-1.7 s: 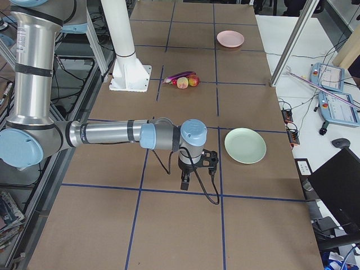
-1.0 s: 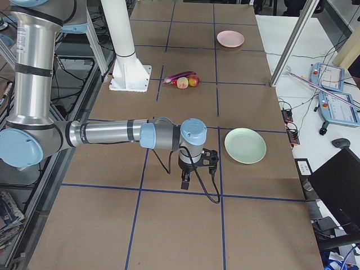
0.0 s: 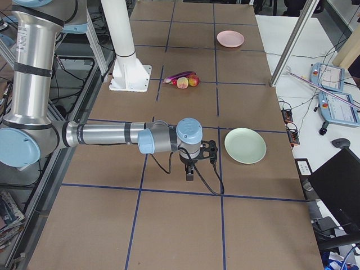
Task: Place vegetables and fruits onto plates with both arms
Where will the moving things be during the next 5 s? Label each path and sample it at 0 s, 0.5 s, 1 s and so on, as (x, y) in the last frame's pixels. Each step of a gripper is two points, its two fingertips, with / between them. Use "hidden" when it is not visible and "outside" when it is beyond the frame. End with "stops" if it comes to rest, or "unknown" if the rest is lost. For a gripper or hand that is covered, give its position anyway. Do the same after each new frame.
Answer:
yellow-pink peach: (182, 83) hidden hidden hidden (182, 83) (182, 83) (184, 84) (187, 85) (201, 98) (225, 119) (247, 139)
robot's left gripper: outside outside outside outside outside outside outside outside outside/(194, 1) (198, 11)/(198, 14) (195, 35)/(197, 39)
robot's right gripper: (189, 158)/(190, 177) (200, 125)/(204, 142) (202, 87)/(202, 100) (190, 71)/(189, 82) (186, 72)/(185, 81) (185, 77)/(185, 86) (184, 79)/(183, 87) (185, 82)/(185, 88) (204, 92)/(207, 98) (232, 118)/(237, 124) (245, 136)/(252, 143)

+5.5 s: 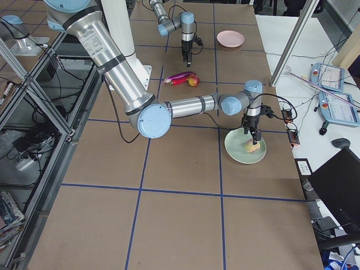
red-yellow pomegranate: (193, 80) (193, 80) (193, 80) hidden hidden hidden (193, 80) (194, 80) (195, 80) (197, 80) (210, 94)
purple eggplant: (179, 76) (179, 76) (180, 76) (191, 68) (201, 60) (216, 46) (229, 31) (233, 25) (234, 30) (235, 34) (235, 36)
robot's left gripper: (185, 61)/(188, 66) (181, 69)/(185, 74) (180, 72)/(184, 76) (181, 74)/(183, 76) (200, 60)/(201, 62) (220, 41)/(222, 43) (232, 25)/(233, 26) (233, 20)/(235, 22) (232, 21)/(234, 23) (231, 21)/(235, 27) (230, 23)/(235, 28)
robot's right gripper: (246, 135)/(254, 144) (246, 132)/(254, 142) (245, 132)/(254, 141) (245, 127)/(253, 137) (232, 99)/(236, 111) (211, 80)/(210, 91) (197, 74)/(193, 83) (196, 74)/(191, 82) (196, 76)/(192, 84) (196, 77)/(193, 84) (212, 85)/(211, 92)

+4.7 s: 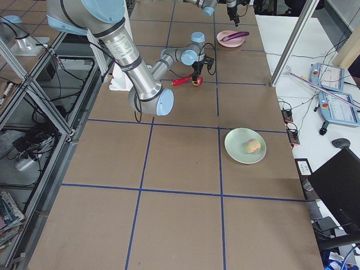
red-yellow pomegranate: (197, 80) (218, 103) (237, 125) (238, 137) (238, 148) (242, 152) stops
red chili pepper: (182, 80) (182, 80) (182, 80) (182, 80) (182, 80) (182, 80) (182, 81) (192, 70) (208, 52) (222, 37) (225, 36)
robot's left gripper: (231, 21)/(236, 27) (228, 24)/(234, 29) (221, 36)/(227, 39) (206, 55)/(211, 59) (188, 64)/(195, 70) (183, 74)/(189, 80) (184, 78)/(188, 82) (196, 73)/(198, 75) (219, 46)/(221, 47) (226, 26)/(228, 27) (230, 25)/(232, 26)
robot's right gripper: (200, 78)/(197, 84) (222, 93)/(222, 100) (237, 120)/(238, 128) (240, 135)/(242, 144) (241, 132)/(243, 143) (242, 125)/(244, 138) (241, 125)/(243, 137) (241, 124)/(243, 137) (238, 117)/(239, 132) (233, 114)/(233, 130) (228, 113)/(228, 129)

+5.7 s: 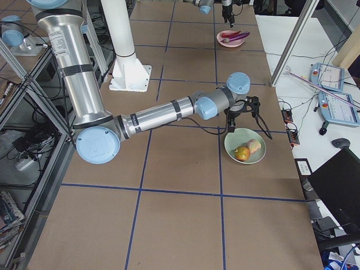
robot's left gripper: (225, 23)/(230, 28) (212, 15)/(213, 20) outside/(208, 2) outside outside outside stops
robot's right gripper: (230, 114)/(230, 130) (227, 135)/(228, 153) (210, 164)/(213, 183) (199, 173)/(203, 193) (190, 158)/(193, 177) (188, 147)/(191, 165) (190, 146)/(193, 164) (189, 147)/(192, 166) (188, 145)/(189, 163) (194, 138)/(198, 156) (195, 135)/(199, 154)

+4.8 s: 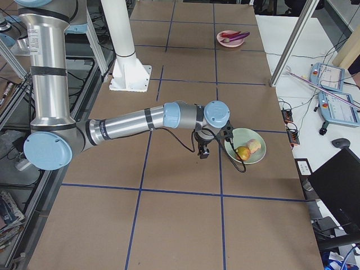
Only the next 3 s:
robot's right gripper: (196, 135)/(200, 154) (192, 134)/(196, 153) (181, 144)/(184, 162) (173, 160)/(174, 179) (173, 162)/(174, 182) (175, 164)/(176, 183) (176, 164)/(177, 183)

